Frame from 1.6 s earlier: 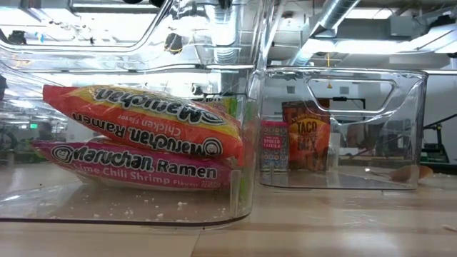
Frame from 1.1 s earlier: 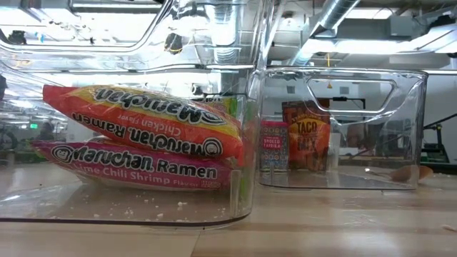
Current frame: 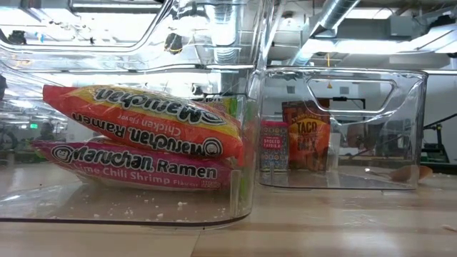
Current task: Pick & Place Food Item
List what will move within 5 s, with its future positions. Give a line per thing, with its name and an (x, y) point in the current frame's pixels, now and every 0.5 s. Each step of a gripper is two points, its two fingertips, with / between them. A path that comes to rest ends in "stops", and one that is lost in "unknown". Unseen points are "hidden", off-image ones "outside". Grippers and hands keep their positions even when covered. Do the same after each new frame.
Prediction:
roast beef ramen packet: hidden hidden hidden hidden (172, 1) (98, 5) (89, 14) (89, 57) (100, 111) (87, 115) (79, 118)
clear plastic bin: (118, 107) (118, 107) (118, 107) (118, 107) (118, 107) (118, 107) (118, 107) (109, 107) (104, 107) stops
robot's left gripper: outside outside outside outside outside outside outside outside outside outside (169, 14)/outside

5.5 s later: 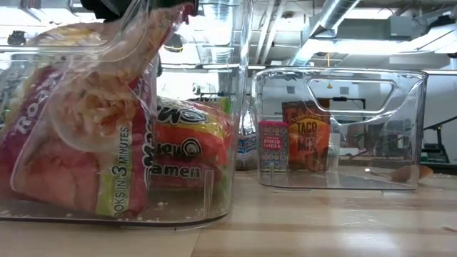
roast beef ramen packet: (75, 116) (96, 89) stops
robot's left gripper: (145, 27)/outside outside outside outside outside (175, 3)/outside (171, 16)/(174, 9) (172, 14)/(175, 7) stops
robot's right gripper: outside outside outside outside outside outside/(370, 16) outside outside/(323, 5) (334, 31)/(339, 44) (306, 30)/(308, 44) (271, 63)/(273, 73)

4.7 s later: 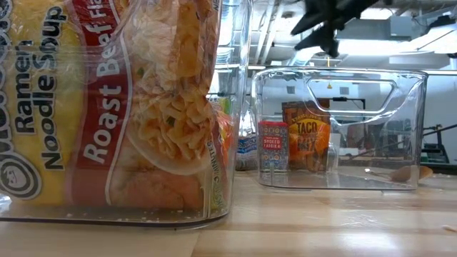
small jar with silver lid: (318, 156) (318, 156) (318, 156) (321, 156) (325, 156) (326, 156) (327, 156) (331, 156) (334, 156) stops
robot's left gripper: (174, 12)/(177, 4) (174, 12)/(178, 4) (174, 12)/(178, 4) (174, 11)/(178, 4) (178, 5)/outside (178, 4)/outside (178, 4)/outside (178, 4)/outside (178, 4)/outside (178, 4)/outside outside
robot's right gripper: (292, 37)/(295, 50) (267, 85)/(268, 94) (277, 120)/(276, 127) (273, 124)/(270, 129) (291, 145)/(287, 146) (286, 147)/(283, 148) (292, 147)/(289, 148) (293, 146)/(291, 148) (295, 145)/(293, 146) (281, 121)/(281, 121) (333, 105)/(333, 105)

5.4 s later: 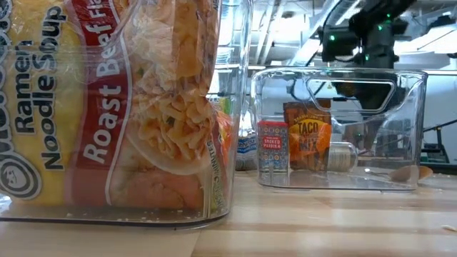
spice jar of beige powder: (251, 152) (251, 152) (251, 152) (250, 152) (250, 152) (248, 152) (240, 152) (233, 153) stops
robot's left gripper: (186, 7)/outside (191, 2)/outside outside outside (190, 3)/outside (193, 6)/outside (193, 5)/outside (192, 6)/outside (192, 6)/outside (197, 20)/(201, 12) (248, 85)/(248, 85)
robot's right gripper: (371, 129)/(371, 129) (368, 151)/(368, 151) (371, 159)/(371, 159) (330, 149)/(330, 149) (343, 133)/(343, 133) (322, 149)/(322, 149) (285, 142)/(285, 142) (291, 134)/(291, 134) (285, 132)/(285, 132) (273, 80)/(273, 80) (308, 44)/(308, 44)

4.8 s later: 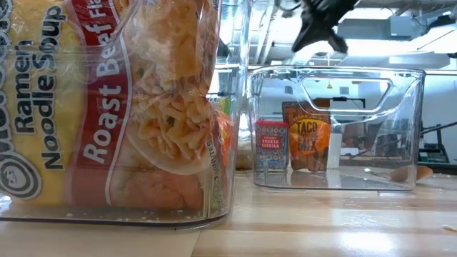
spice jar of beige powder: (231, 153) (231, 153) (231, 153) (229, 153) (227, 153) (226, 153) (226, 153) (226, 153) (225, 126) (225, 92) (225, 59)
robot's left gripper: (238, 51)/(239, 51) (240, 106)/(240, 106) (236, 120)/(236, 120) (239, 135)/(239, 135) (216, 131)/(216, 131) (227, 104)/(227, 102) (231, 137)/(226, 139) (229, 152)/(224, 155) (227, 144)/(225, 145) (223, 101)/(222, 99) (225, 66)/(225, 56)
robot's right gripper: (293, 53)/(293, 53) (319, 38)/(319, 38) (320, 39)/(320, 39) (320, 39)/(320, 39) (320, 38)/(320, 38) (320, 37)/(320, 37) (324, 37)/(324, 37) (326, 38)/(326, 38) (326, 38)/(326, 38) (305, 19)/(307, 23) (280, 4)/(285, 22)

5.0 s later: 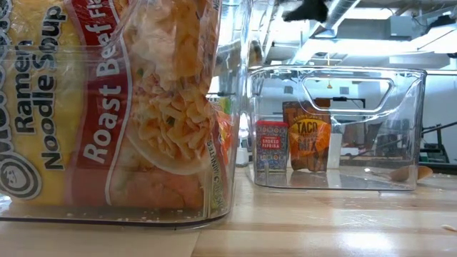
spice jar of beige powder: (225, 59) (231, 42) (238, 26) (244, 10) (244, 11) (253, 12) (303, 24) (314, 67) (295, 100) (278, 116) (275, 122)
robot's left gripper: (225, 66)/(225, 56) (237, 38)/(236, 19) (241, 28)/(241, 6) (244, 21)/outside (243, 23)/(243, 1) (237, 41)/(242, 17) (214, 58)/(218, 38) (183, 25)/(194, 12) (176, 19)/(187, 7) stops
robot's right gripper: (280, 4)/(285, 22) outside/(266, 9) outside/(264, 6) outside/(260, 16) outside/(259, 15) outside/(261, 15) (310, 10)/(305, 31) (317, 47)/(310, 66) (293, 82)/(298, 97) (272, 101)/(286, 111) (263, 102)/(279, 112)

